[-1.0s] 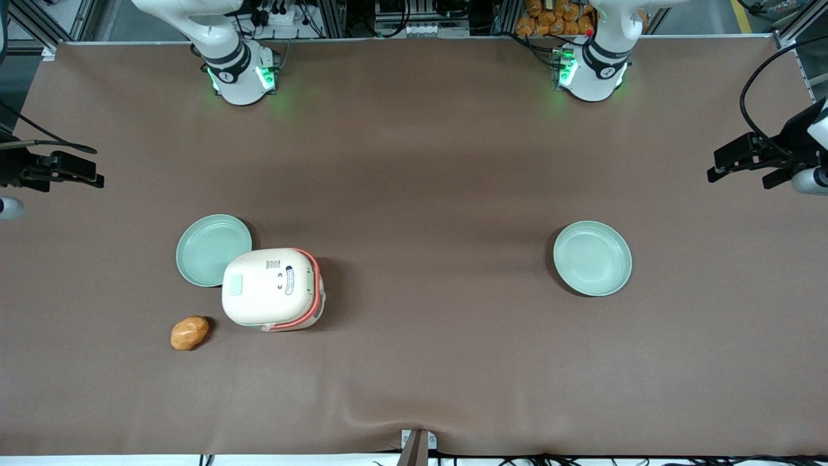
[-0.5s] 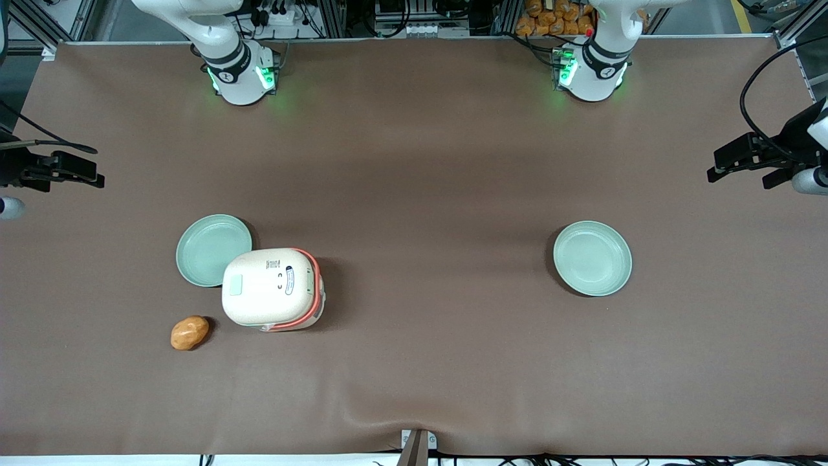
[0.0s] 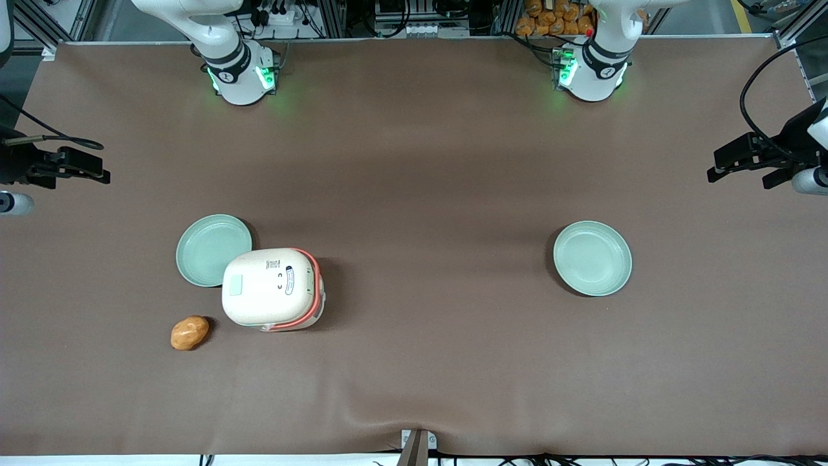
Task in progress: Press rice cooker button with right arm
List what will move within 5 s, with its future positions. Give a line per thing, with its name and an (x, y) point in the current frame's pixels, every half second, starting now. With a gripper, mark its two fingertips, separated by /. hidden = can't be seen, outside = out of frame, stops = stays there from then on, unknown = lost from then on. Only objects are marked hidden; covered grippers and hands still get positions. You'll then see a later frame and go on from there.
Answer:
gripper: (59, 185)/(109, 179) (60, 182)/(110, 176) (63, 181)/(112, 175) (95, 202)/(142, 193) (180, 257)/(189, 255) (223, 285)/(223, 285) (236, 289)/(236, 289) stops

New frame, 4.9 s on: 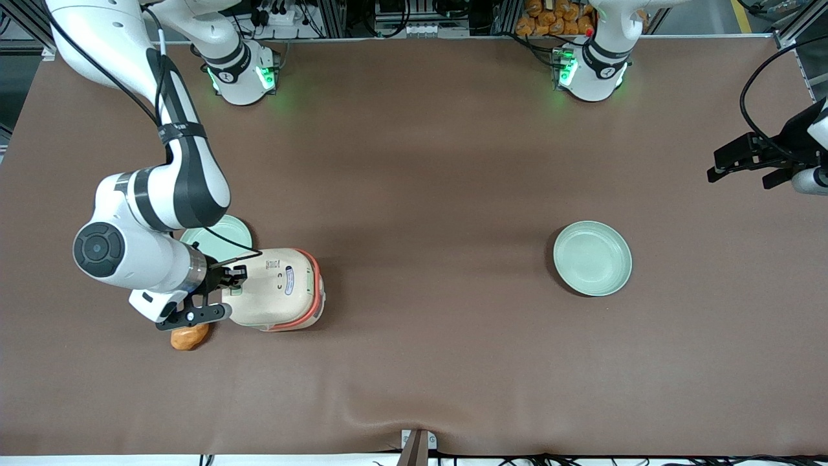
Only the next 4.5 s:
gripper: (238, 284)/(238, 284) (238, 284)/(238, 284) (236, 286)/(237, 286) (232, 285)/(232, 285) (217, 273)/(226, 271) (192, 264)/(225, 255) (154, 247)/(200, 236) (94, 189)/(141, 183) (59, 194)/(110, 191) (60, 199)/(109, 196)

